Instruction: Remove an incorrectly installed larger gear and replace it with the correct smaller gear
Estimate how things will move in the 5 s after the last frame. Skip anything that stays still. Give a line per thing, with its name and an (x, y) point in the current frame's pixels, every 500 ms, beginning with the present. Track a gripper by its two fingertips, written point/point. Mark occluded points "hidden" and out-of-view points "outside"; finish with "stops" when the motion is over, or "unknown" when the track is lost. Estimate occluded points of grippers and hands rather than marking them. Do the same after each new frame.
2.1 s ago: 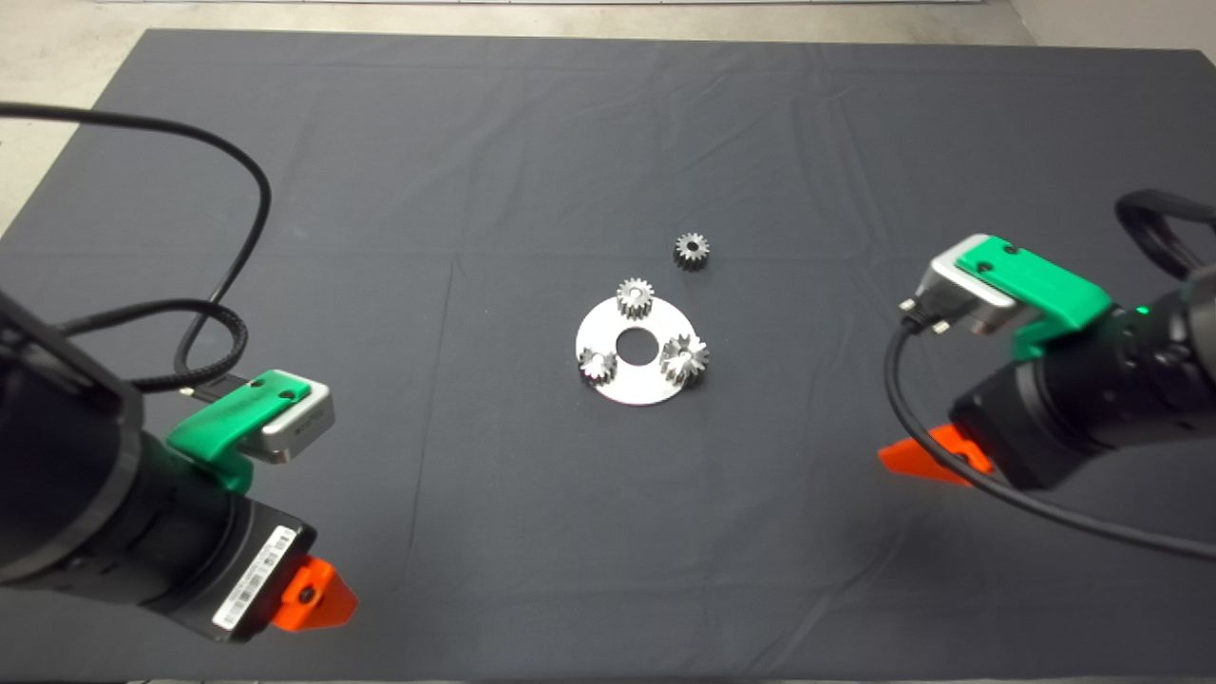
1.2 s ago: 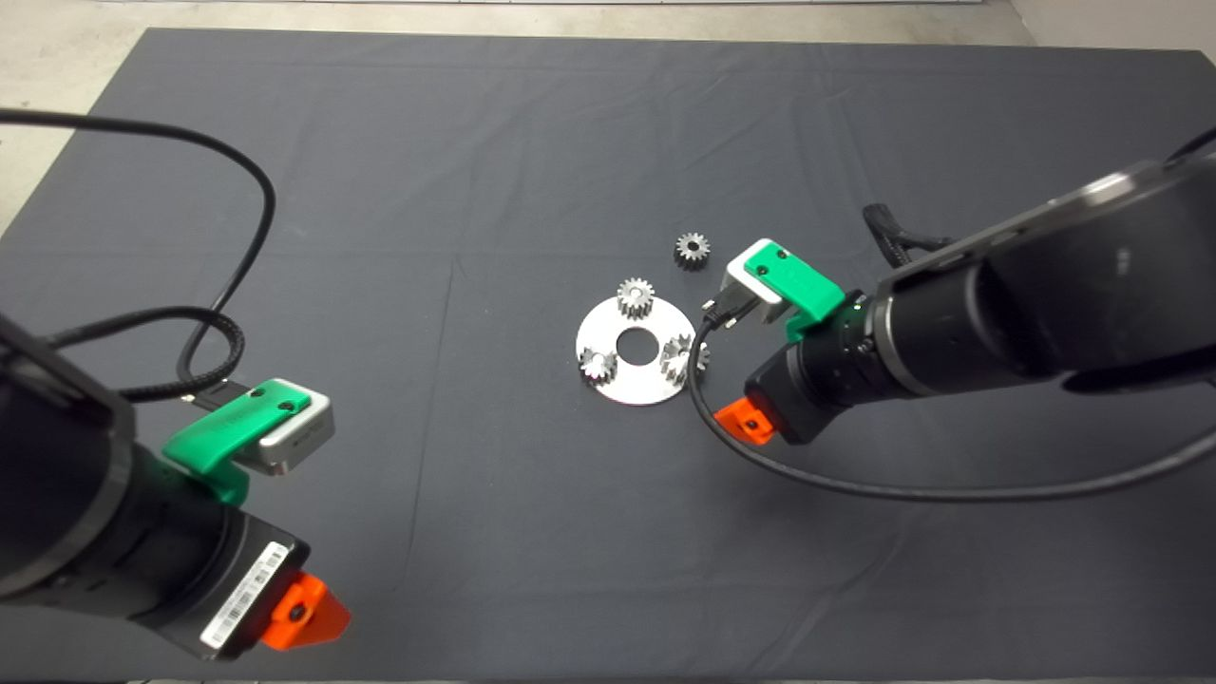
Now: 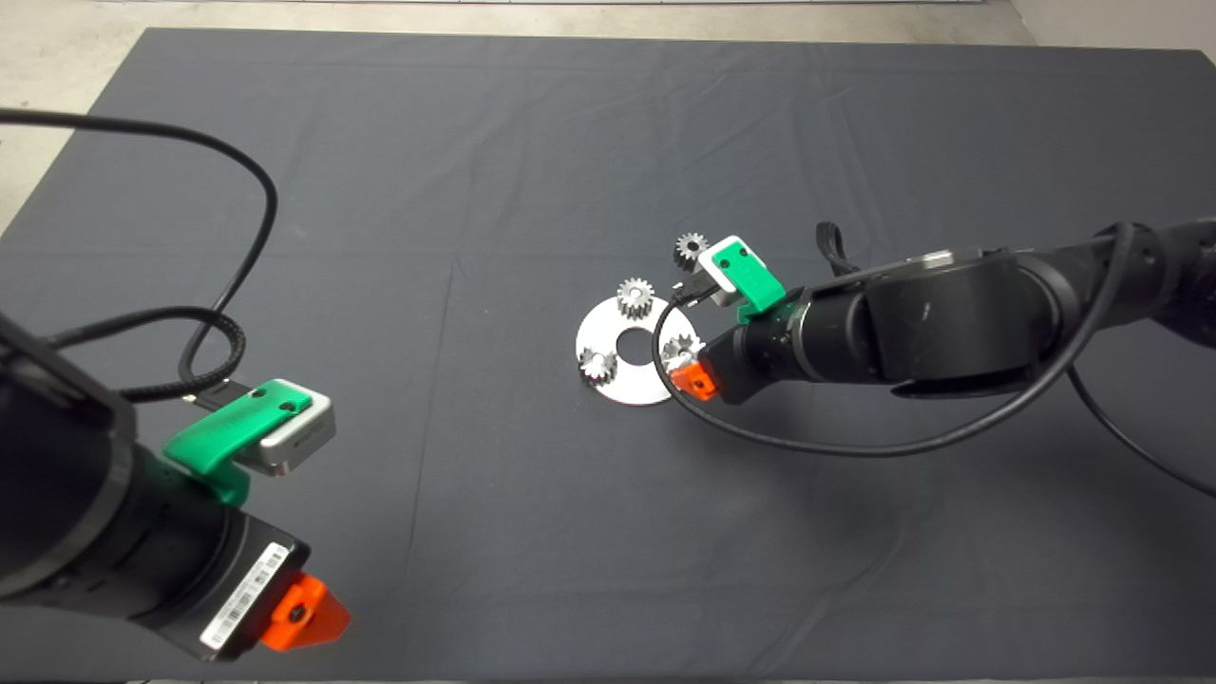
robot's right gripper: (682, 375)/(753, 330) (681, 373)/(752, 332) (683, 378)/(753, 341) (662, 379)/(731, 342) (658, 380)/(720, 344) (662, 369)/(718, 339) (660, 368)/(708, 341) (660, 367)/(704, 343) (658, 365)/(699, 343) (661, 373)/(701, 353) (666, 371)/(701, 354)

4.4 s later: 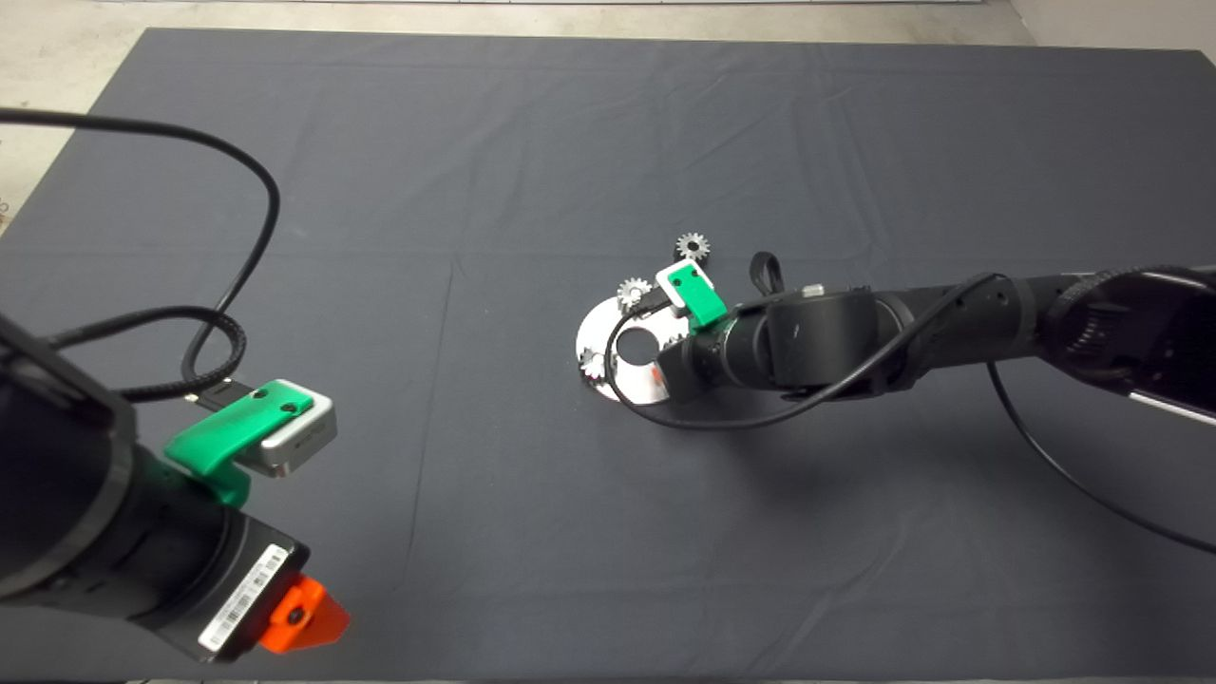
large metal gear: (684, 359) (684, 359) (684, 359) (683, 355) (676, 334) (708, 338) hidden hidden (794, 388) stops
robot's right gripper: (659, 371)/(701, 349) (665, 371)/(701, 354) (666, 371)/(700, 355) (666, 370)/(700, 354) (657, 344)/(692, 327) (693, 347)/(729, 333) (765, 347)/(801, 338) (775, 370)/(811, 362) (773, 380)/(811, 370) (775, 376)/(820, 364) (759, 331)/(811, 319)

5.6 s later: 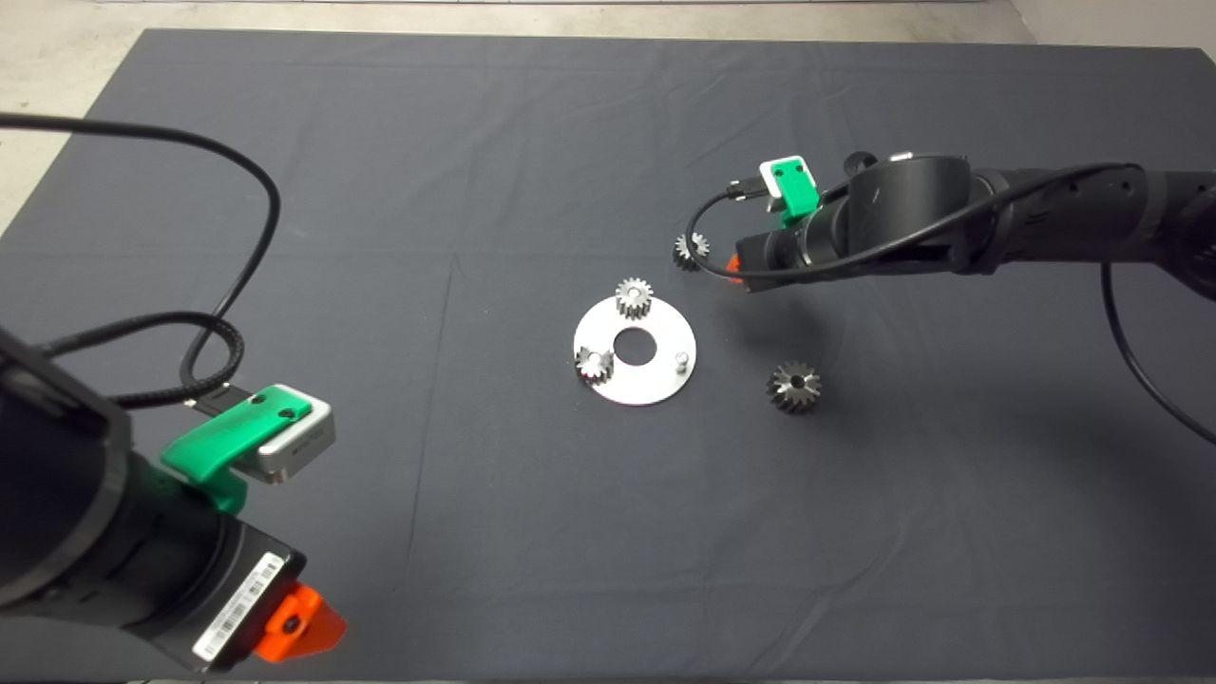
robot's right gripper: (737, 270)/(799, 257) (732, 242)/(802, 227) (702, 241)/(777, 223) (681, 269)/(747, 246) (680, 257)/(741, 233) (671, 243)/(731, 222) (671, 245)/(730, 220) (672, 245)/(730, 220) (671, 262)/(726, 233) (671, 263)/(721, 233) (665, 263)/(709, 235)

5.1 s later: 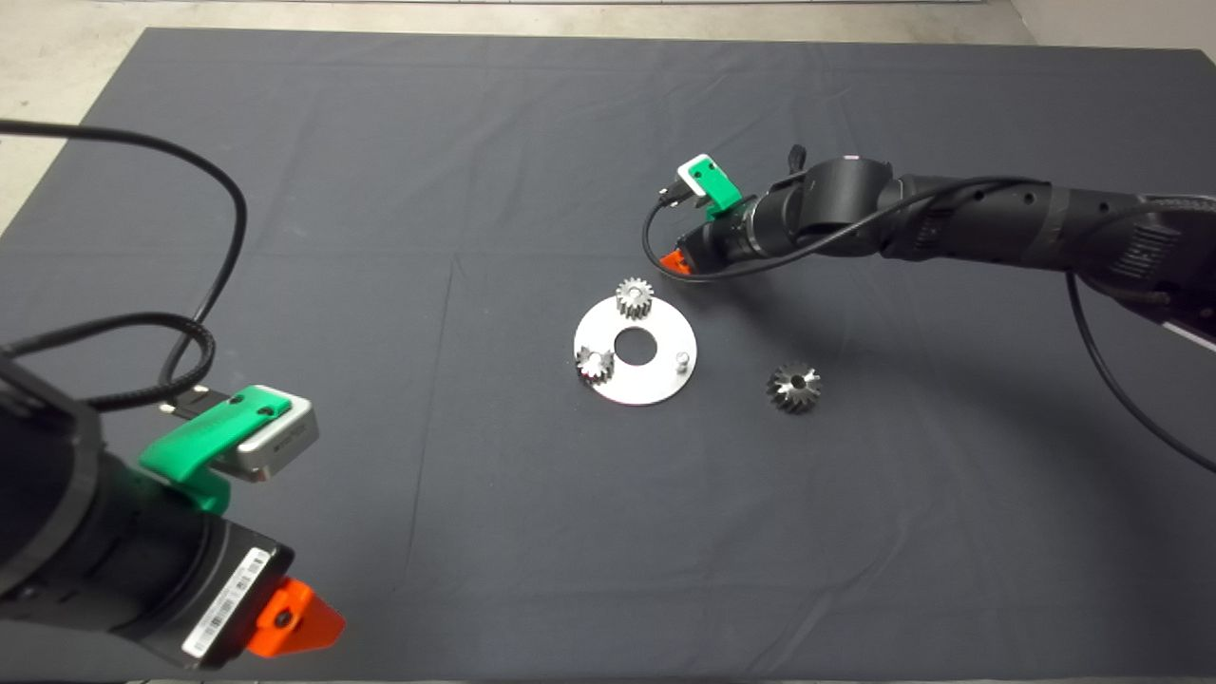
small metal gear: (692, 251) (692, 251) (692, 251) (692, 251) (692, 251) (692, 251) (689, 257) (711, 267) (752, 285) (758, 306) (736, 321)
robot's right gripper: (667, 262)/(710, 235) (675, 265)/(713, 242) (678, 263)/(710, 243) (680, 261)/(707, 245) (681, 262)/(703, 249) (682, 262)/(703, 249) (678, 269)/(698, 256) (709, 266)/(731, 250) (751, 297)/(776, 278) (752, 318)/(779, 303) (720, 345)/(747, 329)

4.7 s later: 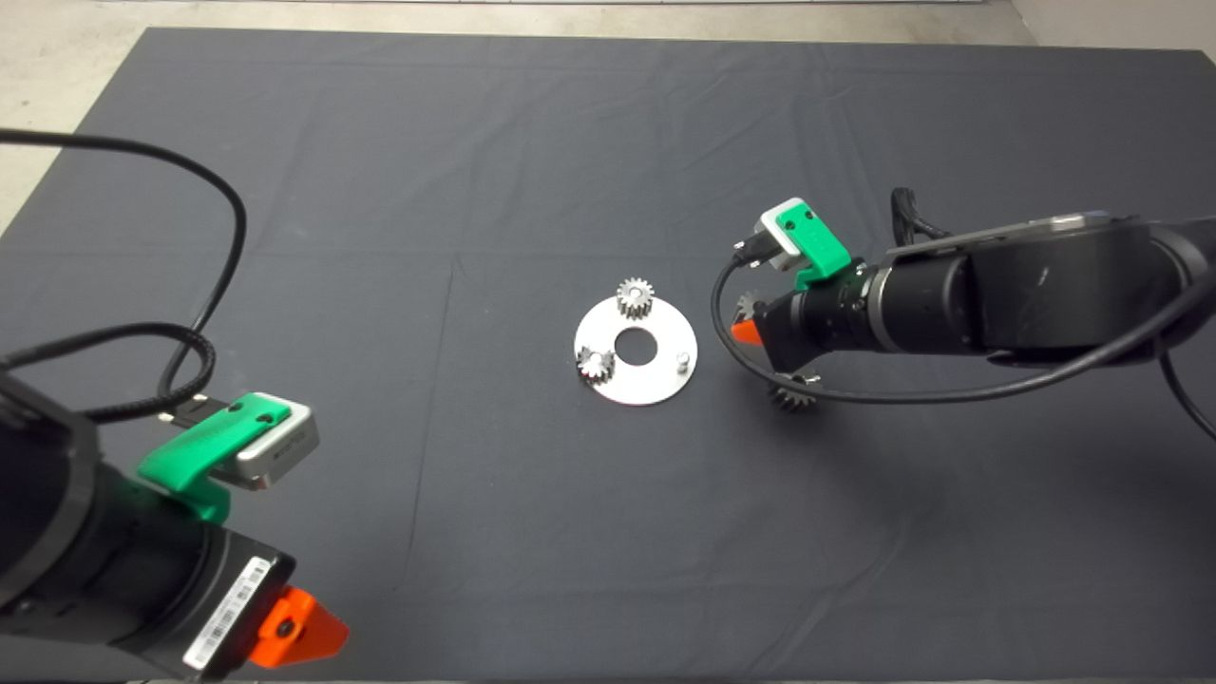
small metal gear: (754, 312) (719, 330) (684, 348) (693, 348) (694, 350) (693, 351) (691, 349) (690, 347) (680, 346) stops
robot's left gripper: (222, 588)/(343, 638) (226, 588)/(346, 639) (225, 589)/(345, 638) (224, 589)/(345, 638) (215, 591)/(337, 635) (210, 593)/(333, 637) (210, 594)/(333, 639) (207, 595)/(330, 638) (181, 603)/(309, 635) (182, 606)/(308, 642) (192, 606)/(316, 644)
robot's right gripper: (743, 327)/(770, 312) (700, 359)/(726, 342) (673, 363)/(699, 347) (685, 361)/(711, 345) (687, 361)/(713, 345) (682, 372)/(708, 356) (679, 362)/(705, 346) (678, 362)/(704, 345) stops

